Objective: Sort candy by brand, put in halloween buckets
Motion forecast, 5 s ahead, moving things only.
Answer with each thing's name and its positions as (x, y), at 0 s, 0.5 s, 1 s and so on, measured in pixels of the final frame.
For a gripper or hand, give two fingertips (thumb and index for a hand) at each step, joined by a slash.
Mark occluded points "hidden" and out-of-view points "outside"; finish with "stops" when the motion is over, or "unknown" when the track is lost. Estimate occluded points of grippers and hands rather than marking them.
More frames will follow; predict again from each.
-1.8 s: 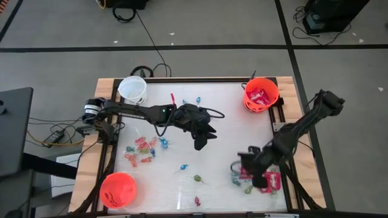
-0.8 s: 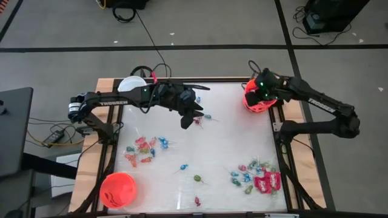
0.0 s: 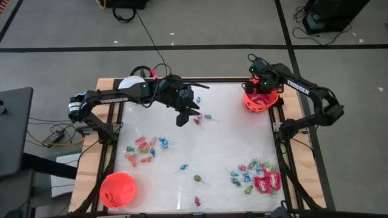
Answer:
pink candy packet: (263, 184) (263, 184) (263, 184) (263, 184) (263, 184) hidden hidden hidden hidden (236, 121) (238, 95)
robot's left gripper: (199, 109)/(199, 114) (193, 109)/(193, 114) (197, 102)/(197, 107) (202, 100)/(202, 105) (203, 108)/(204, 112) (204, 114)/(205, 118) (204, 117)/(205, 122) (202, 120)/(204, 124) (200, 114)/(201, 118) (186, 96)/(187, 101) (184, 91)/(185, 95)
robot's right gripper: (259, 93)/(260, 93) (257, 94)/(261, 95) (247, 93)/(253, 92) (247, 138)/(250, 132) (263, 169)/(262, 162) (265, 189)/(263, 181) (262, 187)/(261, 181) (257, 183)/(257, 182) (241, 155)/(242, 154) (235, 122)/(235, 122) (236, 94)/(236, 94)

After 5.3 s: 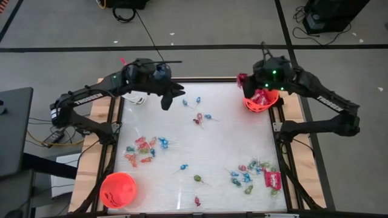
pink candy packet: (242, 80) (241, 79) (247, 81) hidden (258, 97) stops
robot's left gripper: (183, 88)/(184, 92) (169, 72)/(171, 77) (166, 85)/(168, 89) (166, 92)/(168, 95) (163, 87)/(164, 91) (162, 86)/(163, 89) (163, 81)/(164, 84) (166, 84)/(168, 87) (170, 91)/(172, 95) (171, 96)/(173, 100) (171, 97)/(173, 100)
robot's right gripper: (240, 80)/(241, 80) (234, 83)/(235, 82) (257, 83)/(257, 82) (261, 96)/(262, 96) (256, 97)/(257, 97) (252, 88)/(259, 89) (246, 104)/(251, 101) (250, 138)/(253, 132) (265, 164)/(266, 156) (271, 183)/(270, 173) (273, 188)/(271, 179)

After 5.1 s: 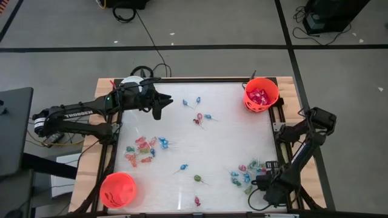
robot's left gripper: (171, 97)/(173, 100) (171, 97)/(173, 101) (171, 93)/(173, 97) (168, 86)/(169, 89) (165, 82)/(166, 84) (163, 84)/(164, 86) (158, 85)/(159, 87) (155, 87)/(156, 89) (157, 88)/(158, 91) (158, 90)/(159, 93) (155, 84)/(157, 87)
robot's right gripper: (272, 188)/(271, 181) (261, 183)/(261, 181) (240, 144)/(241, 143) (237, 106)/(238, 106) (255, 88)/(256, 88) (254, 93)/(254, 93) (250, 95)/(255, 94) (251, 85)/(256, 85) (235, 79)/(238, 77) (209, 92)/(212, 89) (190, 107)/(190, 102)

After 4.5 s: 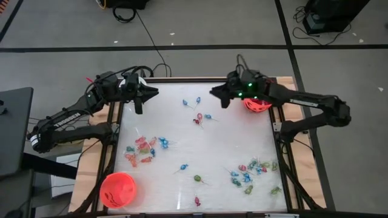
blue lollipop: (209, 117) (209, 117) (210, 117) (208, 116) (203, 113) (199, 109) (191, 103) (183, 96) (177, 90) hidden hidden
robot's left gripper: (158, 90)/(159, 93) (155, 84)/(157, 87) (152, 85)/(154, 88) (153, 92)/(154, 95) (157, 94)/(158, 97) (168, 93)/(169, 96) (175, 90)/(175, 97) (176, 87)/(177, 93) (181, 86)/(181, 92) (181, 88)/(181, 90) (167, 75)/(169, 77)
robot's right gripper: (209, 92)/(212, 89) (190, 107)/(190, 102) (185, 107)/(188, 104) (207, 116)/(210, 112) (212, 121)/(214, 118) (206, 115)/(206, 115) (188, 101)/(188, 100) (182, 95)/(182, 95) (179, 95)/(179, 95) (179, 94)/(179, 94) (185, 89)/(187, 86)

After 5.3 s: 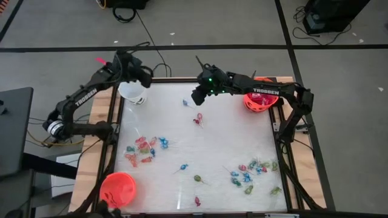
robot's left gripper: (146, 74)/(149, 75) (136, 82)/(138, 83) (136, 89)/(140, 90) (136, 82)/(142, 84) (140, 74)/(146, 76) (154, 83)/(159, 85) (176, 89)/(178, 93) (185, 87)/(186, 91) (185, 89)/(185, 89) (170, 79)/(170, 79) (135, 85)/(135, 85)
robot's right gripper: (193, 92)/(196, 89) (200, 96)/(204, 94) (200, 99)/(203, 96) (197, 100)/(202, 98) (195, 101)/(198, 100) (194, 100)/(194, 100) (185, 88)/(185, 88) (183, 89)/(183, 89) (181, 88)/(181, 88) (186, 84)/(189, 81) (194, 90)/(198, 86)

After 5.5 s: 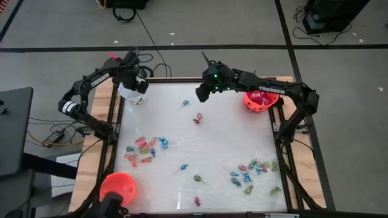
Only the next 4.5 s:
hand on the right: outside outside outside outside outside (205, 217)/(203, 209) (216, 217)/(216, 210) (222, 217)/(223, 210) outside outside
robot's left gripper: (136, 90)/(136, 90) (135, 91)/(139, 92) (135, 81)/(140, 83) (148, 81)/(152, 85) (158, 93)/(162, 97) (160, 97)/(163, 101) (160, 96)/(164, 100) (177, 97)/(181, 101) (186, 97)/(189, 102) (185, 97)/(189, 102)
robot's right gripper: (196, 90)/(201, 86) (196, 90)/(201, 86) (194, 99)/(198, 95) (183, 107)/(187, 103) (185, 104)/(188, 99) (188, 105)/(187, 99) (191, 97)/(191, 92) (193, 77)/(195, 72) (204, 68)/(206, 63) (207, 71)/(209, 66)

